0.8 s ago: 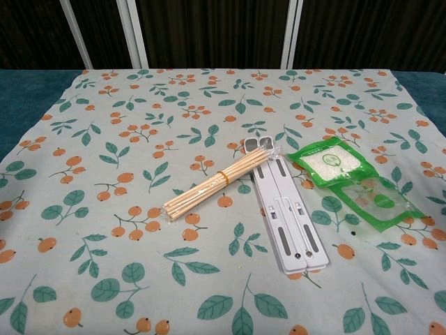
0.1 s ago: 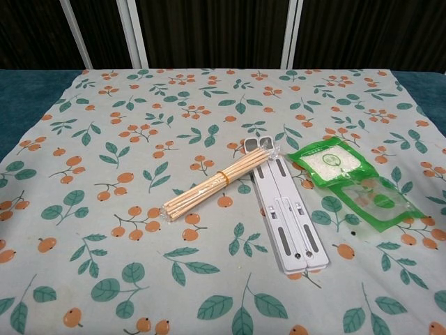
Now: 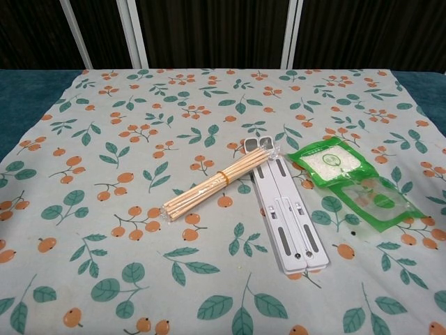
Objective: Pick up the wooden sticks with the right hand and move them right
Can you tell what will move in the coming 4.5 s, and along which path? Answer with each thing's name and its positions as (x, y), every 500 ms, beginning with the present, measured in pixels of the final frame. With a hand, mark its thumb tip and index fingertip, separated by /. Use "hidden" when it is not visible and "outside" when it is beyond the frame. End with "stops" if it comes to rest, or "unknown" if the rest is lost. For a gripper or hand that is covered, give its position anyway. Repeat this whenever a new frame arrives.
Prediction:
wrapped bundle of wooden sticks: (220, 181) (220, 181) (220, 181) (220, 181) (220, 181) (220, 181) (222, 183) (223, 161) (251, 77) (303, 7)
five-fingered robot hand: outside outside (359, 150)/(320, 74) (280, 165)/(238, 101) (240, 186)/(205, 143) (226, 194)/(207, 172) (220, 195)/(210, 180) (219, 170)/(211, 154) (248, 87)/(247, 65) outside

